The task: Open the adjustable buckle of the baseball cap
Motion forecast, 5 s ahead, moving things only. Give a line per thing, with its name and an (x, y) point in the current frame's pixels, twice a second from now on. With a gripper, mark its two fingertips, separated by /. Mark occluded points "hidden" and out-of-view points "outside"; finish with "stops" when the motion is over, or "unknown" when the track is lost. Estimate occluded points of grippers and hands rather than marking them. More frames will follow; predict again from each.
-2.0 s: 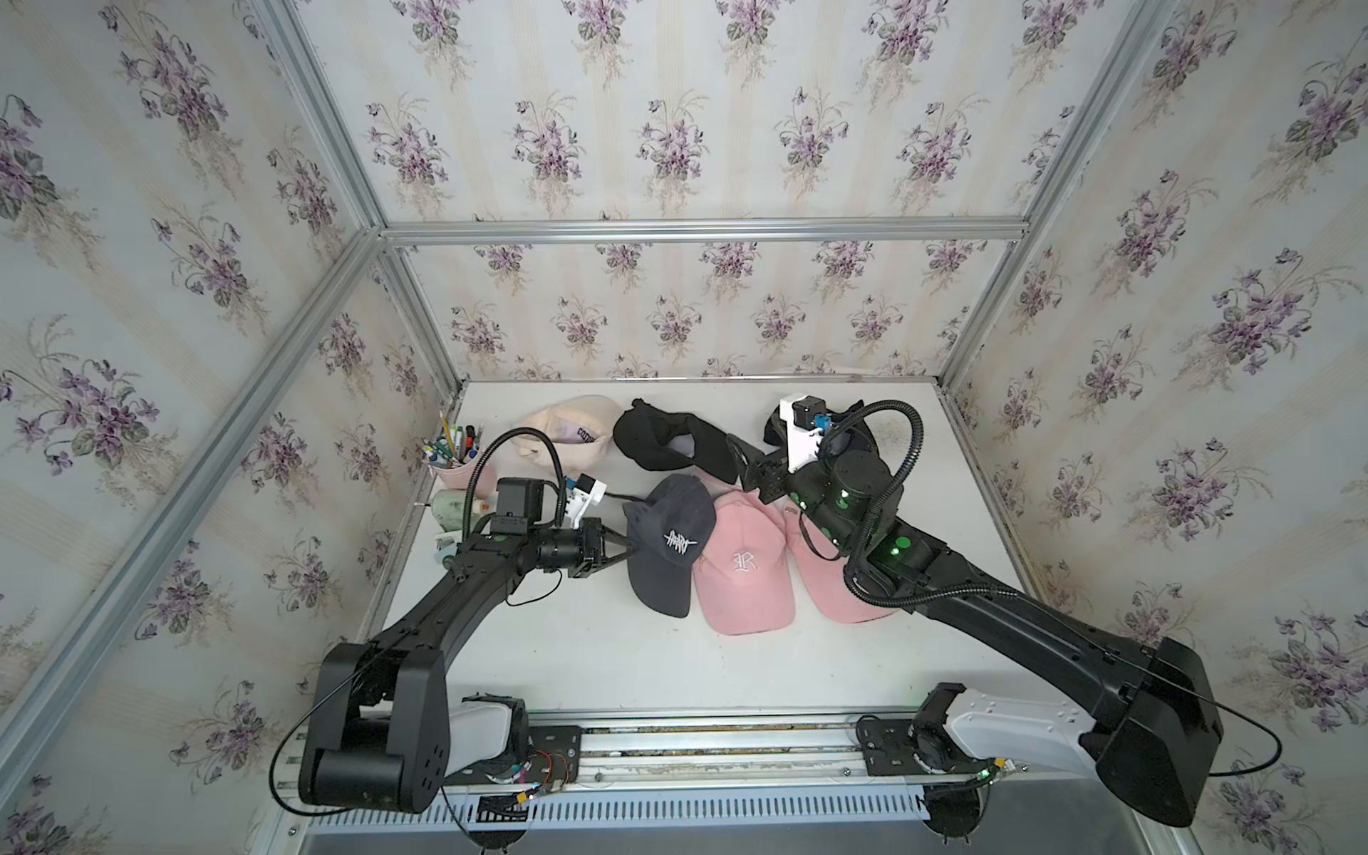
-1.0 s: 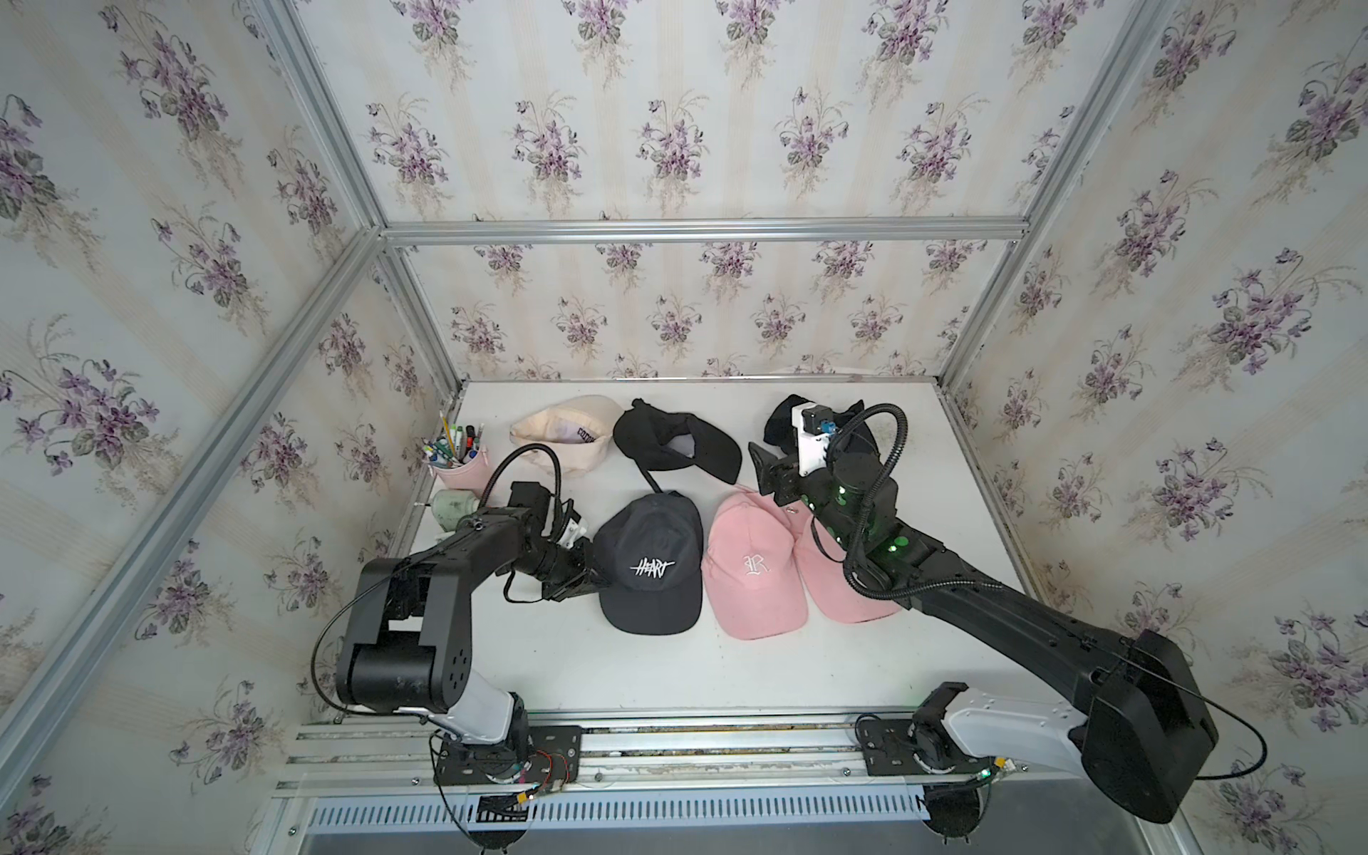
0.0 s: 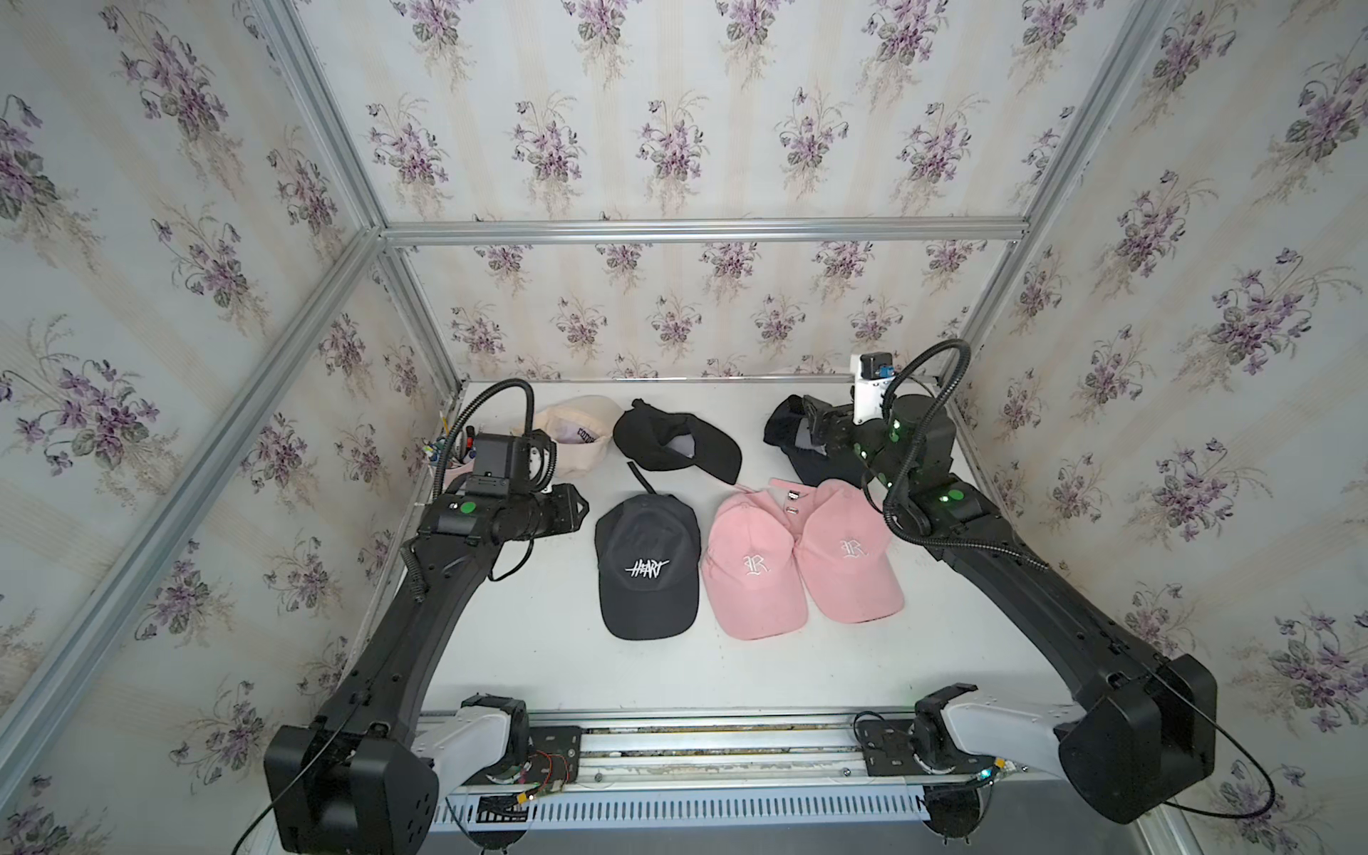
navy baseball cap: (823, 440) (823, 440) (823, 440) (825, 438) (825, 427) (838, 410) (836, 374) (816, 397) (809, 420) (804, 442) (800, 459)
robot's left gripper: (569, 511)/(589, 508) (693, 455)/(713, 461) (705, 465)/(726, 474) (695, 470)/(717, 480) (699, 471)/(720, 481) (698, 460)/(721, 472) (714, 425)/(740, 446) (716, 411)/(740, 438) (745, 405)/(767, 438) (753, 406)/(770, 437) (756, 421)/(758, 425)
robot's right gripper: (807, 398)/(851, 390) (865, 408)/(907, 409) (854, 429)/(891, 431) (844, 426)/(869, 427) (854, 419)/(856, 419) (864, 391)/(866, 391) (864, 356)/(867, 356) (842, 380)/(845, 379) (833, 417)/(835, 416) (832, 432)/(834, 431) (827, 438)/(829, 436)

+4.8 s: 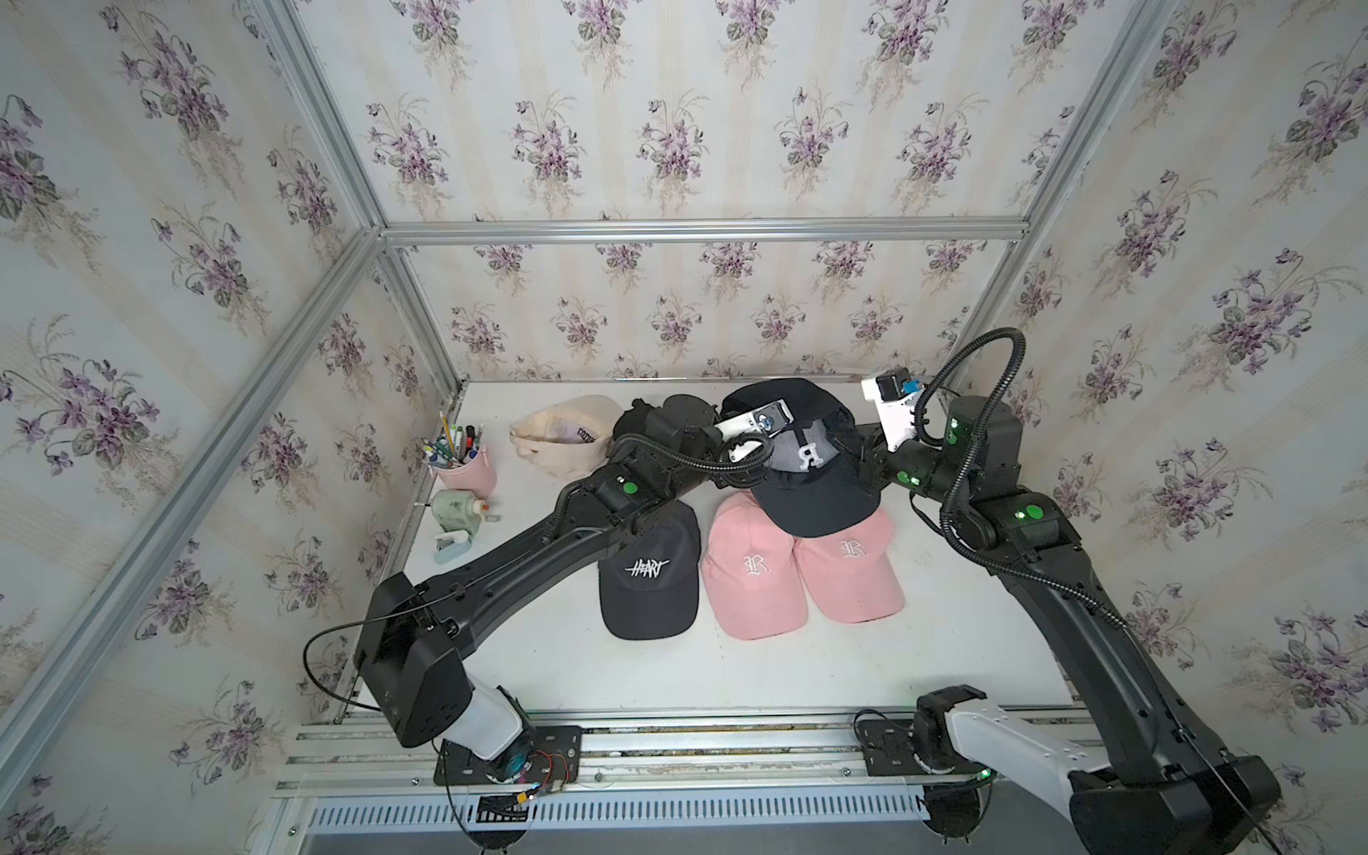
navy baseball cap: (802, 455) (797, 464) (771, 461) (759, 483) (760, 487) (766, 487) (765, 489) (776, 484) (788, 479) stops
robot's left gripper: (755, 418)/(762, 430) (755, 428)/(756, 429) (759, 419)/(760, 420) (768, 424)/(769, 425) (779, 427)/(780, 428) (783, 435)/(784, 436) (782, 434)/(782, 435) (780, 437)/(786, 445) (774, 440)/(792, 467) (799, 414)/(819, 446) (814, 412)/(833, 440)
robot's right gripper: (829, 434)/(831, 432) (823, 442)/(825, 441) (809, 460)/(820, 450) (804, 468)/(817, 451) (792, 468)/(803, 452) (797, 453)/(802, 447) (795, 453)/(800, 448) (804, 443)/(806, 442) stops

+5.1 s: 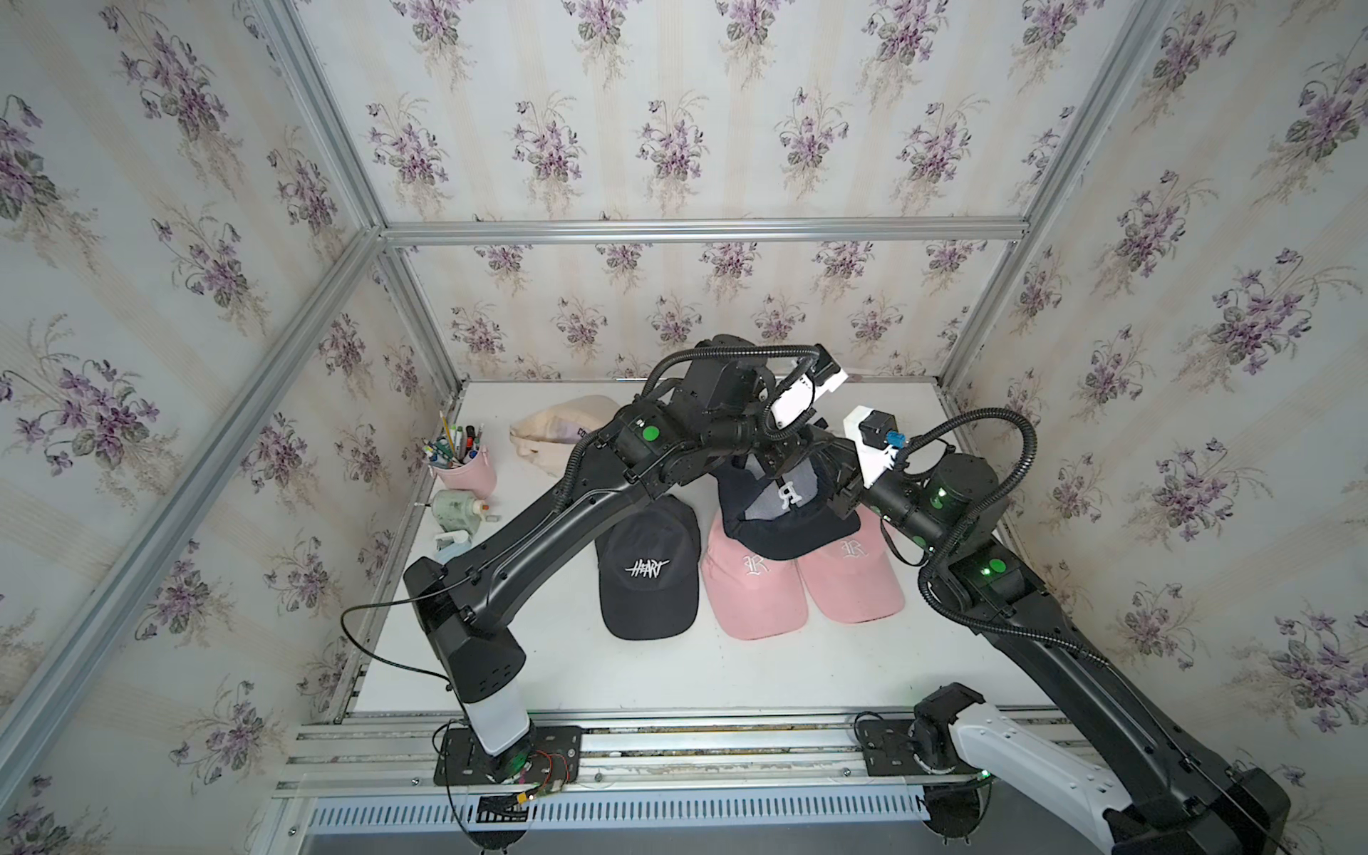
robot's left gripper: (815, 415)/(833, 439) (821, 428)/(827, 435) (822, 433)/(823, 434) (803, 430)/(804, 431) (791, 425)/(802, 437) (765, 412)/(796, 446) (759, 443)/(787, 477) (780, 442)/(793, 459) (784, 454)/(785, 456) (786, 466)/(788, 467) (789, 464)/(790, 466)
robot's right gripper: (807, 437)/(808, 436) (806, 437)/(807, 436) (805, 437)/(806, 436) (806, 429)/(807, 428) (807, 430)/(808, 429) (806, 419)/(807, 418) (803, 420)/(804, 420) (807, 430)/(808, 429) (793, 449)/(803, 439) (791, 460)/(799, 451) (797, 464)/(809, 450)

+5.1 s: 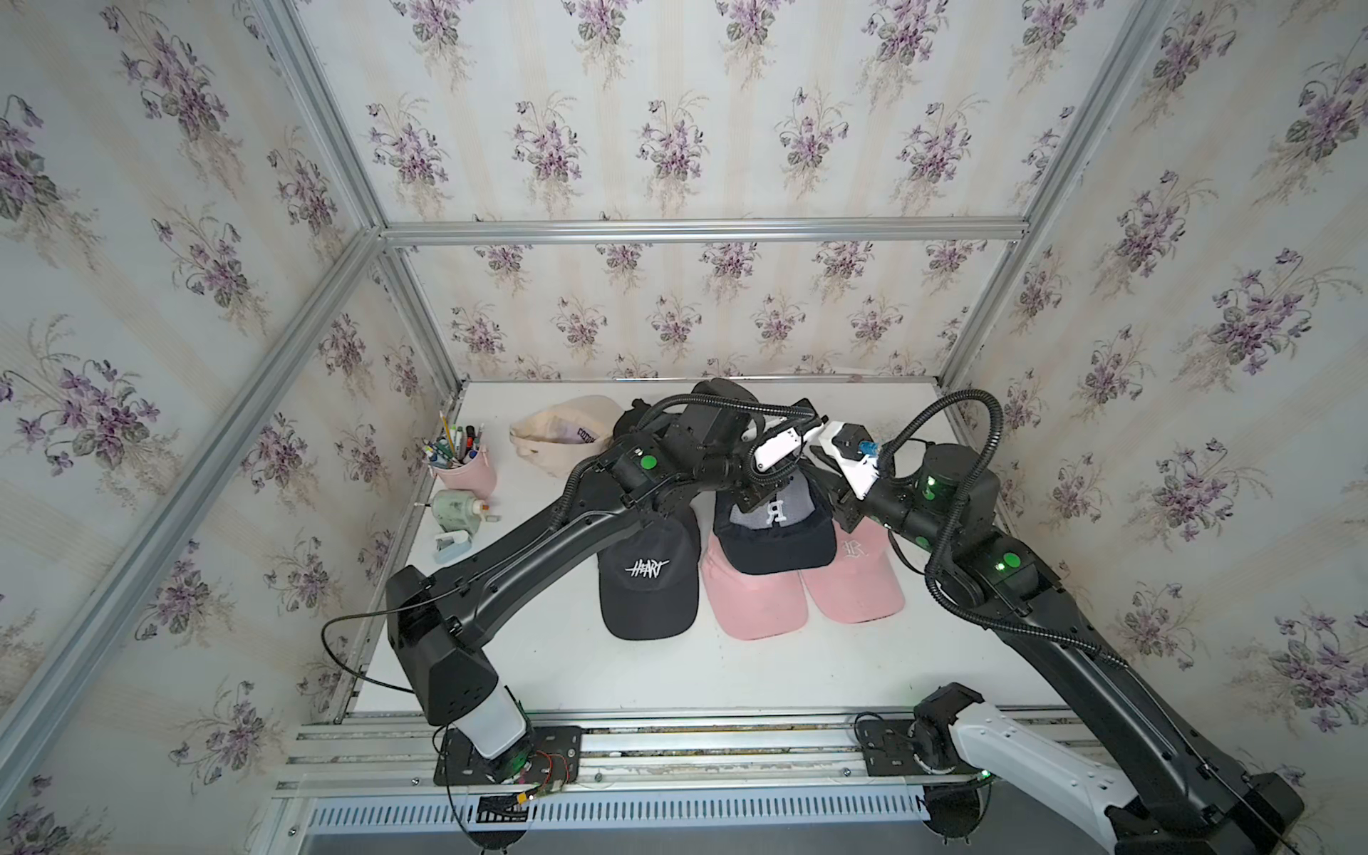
navy baseball cap: (774, 504) (772, 513) (776, 513) (776, 511) (778, 508) (781, 504) (782, 495) (780, 482) (784, 456) (790, 415) (795, 400)
robot's left gripper: (789, 465)/(790, 466) (790, 466)/(791, 467) (792, 471)/(792, 472) (795, 468)/(796, 469) (797, 469)/(798, 470) (787, 483)/(788, 484) (784, 478)/(785, 479) (765, 433)/(790, 462) (698, 420)/(743, 445) (742, 456)/(787, 481) (818, 448)/(864, 473)
robot's right gripper: (798, 464)/(809, 450) (800, 471)/(809, 458) (803, 465)/(807, 458) (804, 462)/(805, 461) (811, 451)/(812, 449) (817, 442)/(818, 441) (818, 438)/(819, 437) (815, 422)/(816, 422) (813, 394)/(815, 393) (819, 352)/(820, 352) (837, 335)/(838, 335)

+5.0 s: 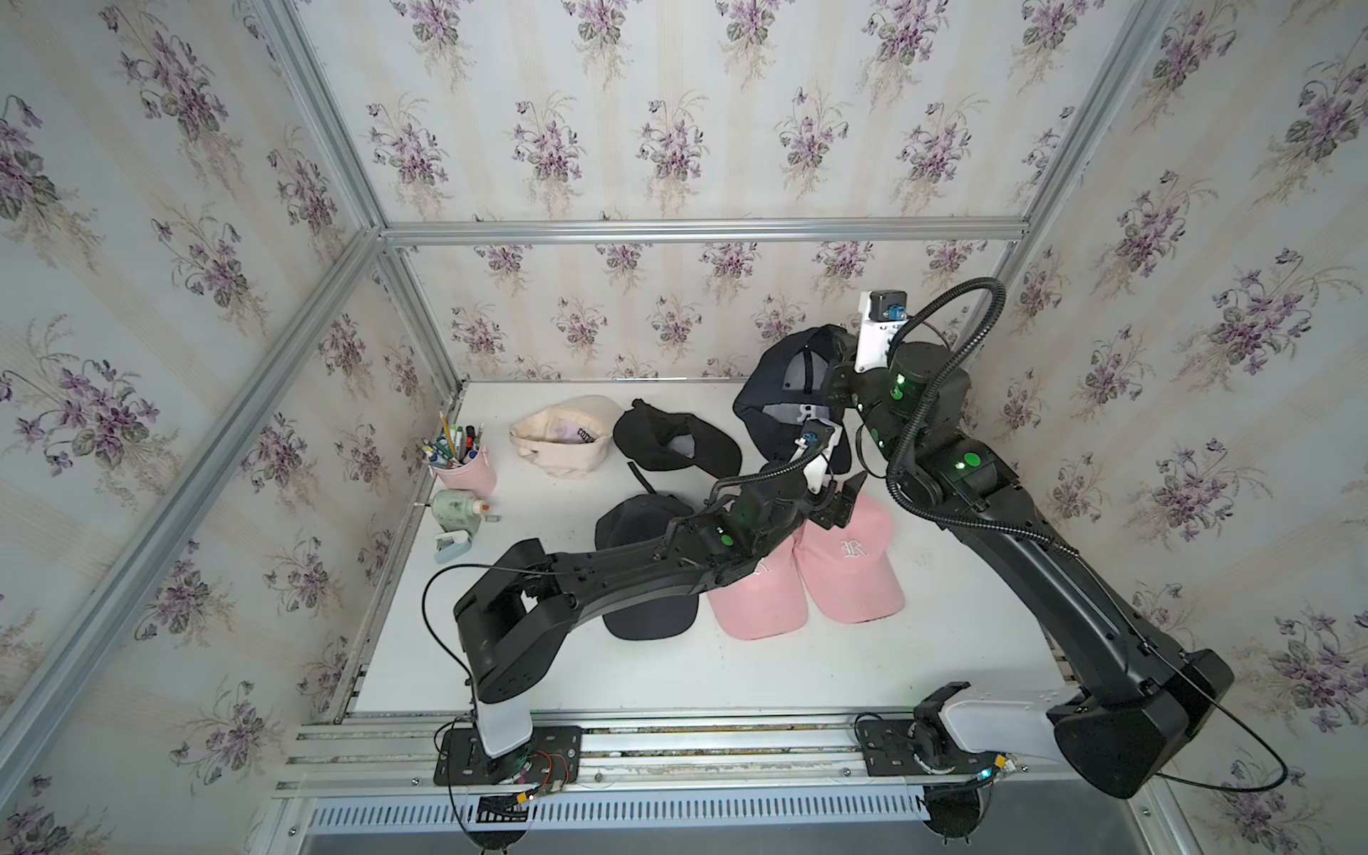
navy baseball cap: (795, 400) (786, 403) (800, 399) (834, 398) (853, 408) (873, 425) (906, 446) (940, 477) (947, 500) (947, 513) (946, 519)
robot's left gripper: (818, 448)/(864, 473) (821, 424)/(870, 442) (809, 425)/(830, 431) (821, 433)/(824, 435) (831, 443)/(834, 445) (849, 443)/(851, 445) (886, 454)/(889, 454) (925, 481)/(927, 481) (941, 508)/(943, 507) (937, 525)/(940, 525) (917, 539)/(939, 536)
robot's right gripper: (837, 335)/(838, 335) (831, 339)/(833, 339) (831, 342)/(832, 343) (833, 349)/(834, 349) (855, 350)/(886, 354) (886, 346)/(941, 347) (949, 385)/(1015, 389) (947, 414)/(1011, 421) (942, 436)/(1004, 442) (933, 447)/(993, 453) (931, 458)/(989, 464)

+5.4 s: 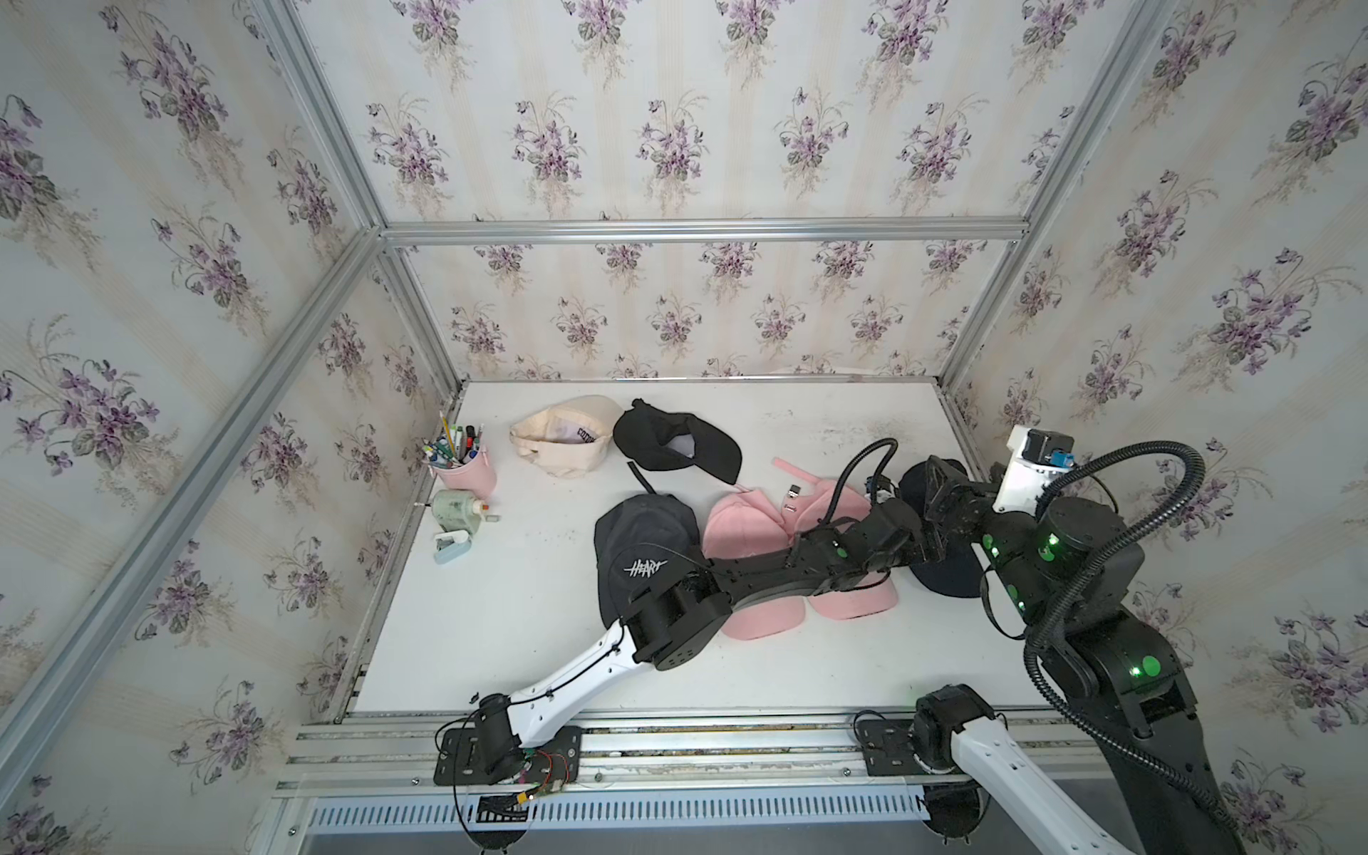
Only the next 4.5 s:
robot's left gripper: (905, 542)/(949, 536) (892, 546)/(946, 544) (827, 508)/(880, 518) (713, 466)/(766, 476) (663, 437)/(717, 444) (636, 412)/(690, 419) (620, 419)/(669, 421) (630, 427)/(672, 427) (640, 437)/(649, 437) (659, 419)/(661, 420)
robot's right gripper: (931, 458)/(989, 465) (934, 456)/(992, 464) (926, 467)/(977, 480) (890, 513)/(926, 530) (895, 505)/(929, 522) (915, 447)/(954, 461) (826, 420)/(864, 421) (788, 426)/(824, 424) (786, 437)/(822, 436) (792, 442)/(828, 441)

